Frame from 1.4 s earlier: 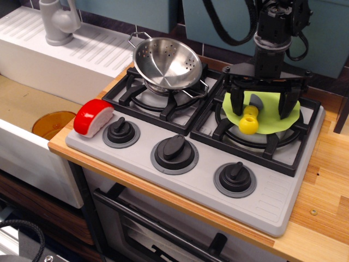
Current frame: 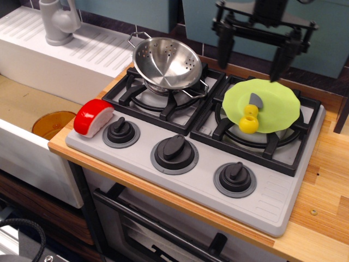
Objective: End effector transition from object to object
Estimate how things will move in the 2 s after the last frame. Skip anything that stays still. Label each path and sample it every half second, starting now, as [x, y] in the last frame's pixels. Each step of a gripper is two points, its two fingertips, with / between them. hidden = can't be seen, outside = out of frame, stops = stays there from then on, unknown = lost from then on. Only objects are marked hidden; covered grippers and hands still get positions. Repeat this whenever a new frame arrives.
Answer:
black robot gripper: [222, 67]/[273, 81] [145, 61]/[193, 75] [107, 68]/[149, 84] [86, 73]/[123, 90] [75, 87]/[110, 104]

